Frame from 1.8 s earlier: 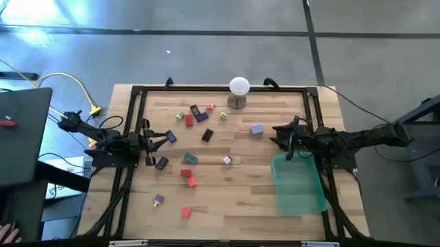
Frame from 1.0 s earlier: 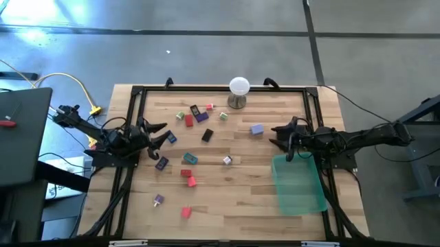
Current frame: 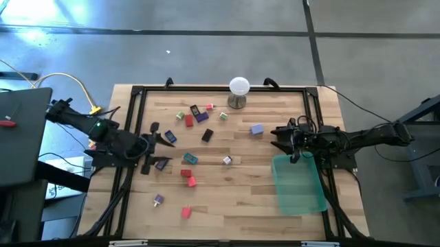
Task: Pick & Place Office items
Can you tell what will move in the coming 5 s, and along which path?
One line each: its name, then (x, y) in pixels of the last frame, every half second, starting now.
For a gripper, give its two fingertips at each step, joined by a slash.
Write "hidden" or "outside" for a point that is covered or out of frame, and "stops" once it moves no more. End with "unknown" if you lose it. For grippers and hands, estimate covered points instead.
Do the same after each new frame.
robot's left gripper: (176, 146)/(173, 157) (173, 125)/(174, 135) (177, 131)/(177, 140) (177, 120)/(178, 136) (170, 125)/(165, 140) (171, 128)/(165, 141) (169, 129)/(164, 142) (167, 129)/(165, 143) stops

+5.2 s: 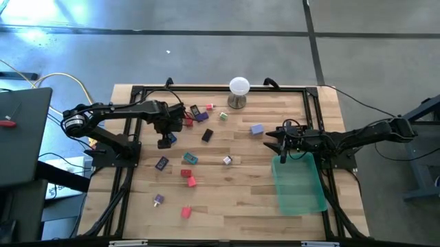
dark blue rectangular block: (170, 137) (170, 137) (171, 137) (171, 137) (172, 138) (171, 138) hidden hidden (208, 135) (215, 139) (222, 142)
robot's left gripper: (168, 129)/(168, 142) (171, 127)/(168, 141) (171, 128)/(167, 141) (173, 128)/(168, 141) (173, 130)/(169, 141) (170, 137)/(168, 142) (173, 132)/(172, 137) (194, 128)/(195, 132) (209, 132)/(210, 137) (222, 142)/(222, 146) (222, 139)/(224, 143)
robot's right gripper: (263, 142)/(265, 134) (263, 142)/(265, 134) (263, 142)/(265, 134) (263, 143)/(265, 135) (263, 143)/(265, 135) (263, 145)/(265, 137) (263, 151)/(263, 143) (257, 149)/(257, 140) (242, 153)/(243, 145) (231, 152)/(234, 144) (229, 153)/(231, 145)

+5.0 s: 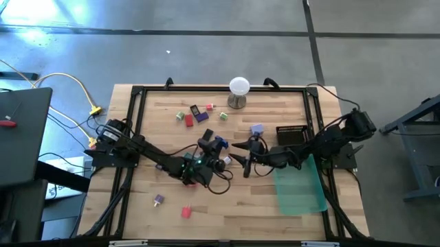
dark blue rectangular block: (222, 142) (223, 141) (225, 140) (227, 139) (227, 139) (226, 140) (226, 142) (226, 144) (227, 142) (240, 137) (262, 132)
robot's left gripper: (222, 139)/(224, 143) (224, 139)/(225, 143) (225, 137)/(226, 140) (228, 137)/(229, 141) (227, 137)/(229, 141) (227, 137)/(229, 143) (226, 143)/(228, 148) (225, 144)/(227, 148) (224, 142)/(226, 148) (223, 146)/(225, 152) (221, 140)/(223, 146)
robot's right gripper: (229, 153)/(231, 145) (226, 151)/(230, 143) (226, 148)/(229, 140) (226, 147)/(229, 139) (227, 144)/(229, 139) (228, 142)/(229, 140) (228, 144)/(228, 142) (228, 144)/(229, 142) (228, 144)/(229, 142) (239, 141)/(240, 139) (266, 134)/(267, 133)

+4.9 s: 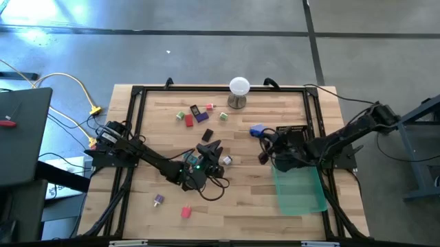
dark blue rectangular block: (257, 132) (279, 135) (284, 137) (284, 138) (285, 139) hidden hidden hidden hidden hidden hidden
robot's left gripper: (221, 140)/(223, 146) (219, 137)/(221, 143) (217, 132)/(220, 138) (216, 130)/(219, 136) (216, 130)/(219, 136) (216, 130)/(219, 136) (216, 130)/(219, 136) (215, 135)/(216, 140) (215, 135)/(216, 140) (216, 136)/(216, 141) (207, 122)/(207, 132)
robot's right gripper: (260, 135)/(262, 133) (281, 136)/(282, 135) (290, 137)/(292, 137) (291, 136)/(294, 135) (288, 138)/(290, 137) (286, 137)/(291, 136) (284, 131)/(292, 129) (267, 129)/(274, 125) (254, 135)/(261, 128) (251, 135)/(263, 124) (248, 142)/(257, 128)

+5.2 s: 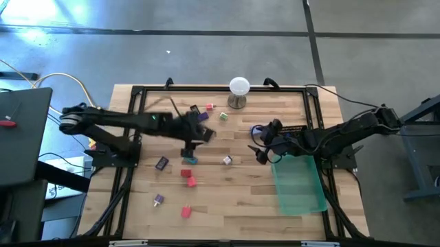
robot's right gripper: (248, 145)/(255, 129) (248, 141)/(256, 126) (248, 131)/(254, 114) (256, 133)/(257, 118) (256, 134)/(255, 120) (257, 137)/(256, 122) (256, 136)/(255, 122) (257, 140)/(256, 127) (256, 141)/(255, 127) stops

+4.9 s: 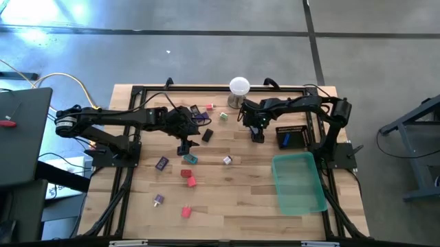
robot's right gripper: (253, 139)/(255, 126) (252, 139)/(254, 127) (254, 138)/(254, 130) (253, 135)/(255, 128) (261, 136)/(264, 128) (278, 155)/(283, 148) (289, 170)/(297, 164) (286, 179)/(294, 175) (286, 180)/(294, 175) (285, 180)/(293, 175) (289, 177)/(298, 170)

